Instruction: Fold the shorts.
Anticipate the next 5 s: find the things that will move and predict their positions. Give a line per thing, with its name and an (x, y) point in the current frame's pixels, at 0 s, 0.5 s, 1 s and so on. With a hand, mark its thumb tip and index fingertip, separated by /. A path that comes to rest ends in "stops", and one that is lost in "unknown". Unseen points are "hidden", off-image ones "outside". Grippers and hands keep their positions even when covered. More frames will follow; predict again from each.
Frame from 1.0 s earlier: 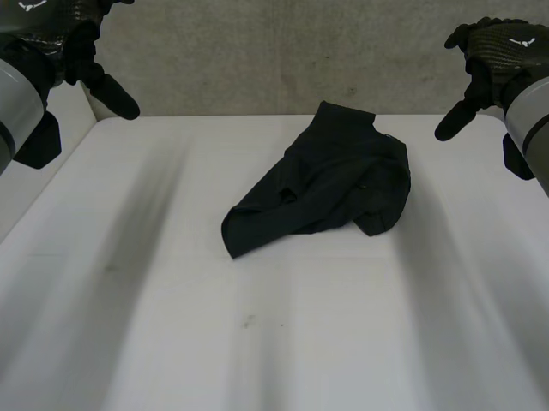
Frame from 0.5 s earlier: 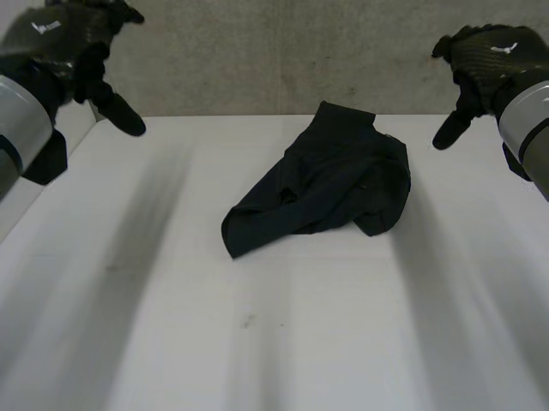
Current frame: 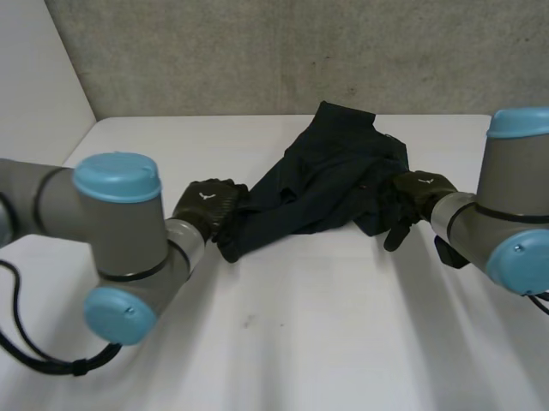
dark shorts: (326, 182) (324, 176) (296, 94) (163, 295) (161, 306) (229, 276) (297, 246) (309, 243) (309, 243) (310, 247) (313, 264)
left gloved robot hand: (232, 257)/(247, 197) (233, 214)/(243, 184) outside (178, 98)/(185, 72) (150, 147)/(160, 75) (149, 161)/(155, 85) (149, 175)/(150, 95) (184, 238)/(196, 159) (210, 328)/(227, 263) (203, 333)/(219, 282) (186, 326)/(206, 280)
right gloved robot hand: (389, 247)/(381, 197) (390, 190)/(383, 163) outside (397, 131)/(384, 92) (331, 250)/(318, 205) (353, 195)/(340, 155) (375, 139)/(363, 106) (403, 187)/(381, 121) (419, 314)/(393, 257) (421, 309)/(401, 272) (439, 333)/(414, 295)

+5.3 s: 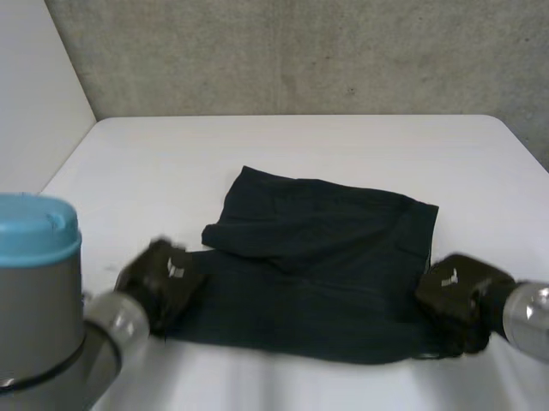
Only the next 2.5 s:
dark shorts: (316, 274) (338, 214) (333, 219) (337, 221) (329, 219) (300, 218)
left gloved robot hand: (176, 321)/(199, 278) (257, 167)/(269, 139) (240, 203)/(260, 153) (229, 230)/(250, 162) (220, 227)/(232, 148) (207, 208)/(215, 127)
right gloved robot hand: (450, 347)/(422, 308) (453, 182)/(440, 156) (429, 243)/(417, 202) (431, 250)/(419, 208) (374, 214)/(361, 191) (254, 228)/(238, 214)

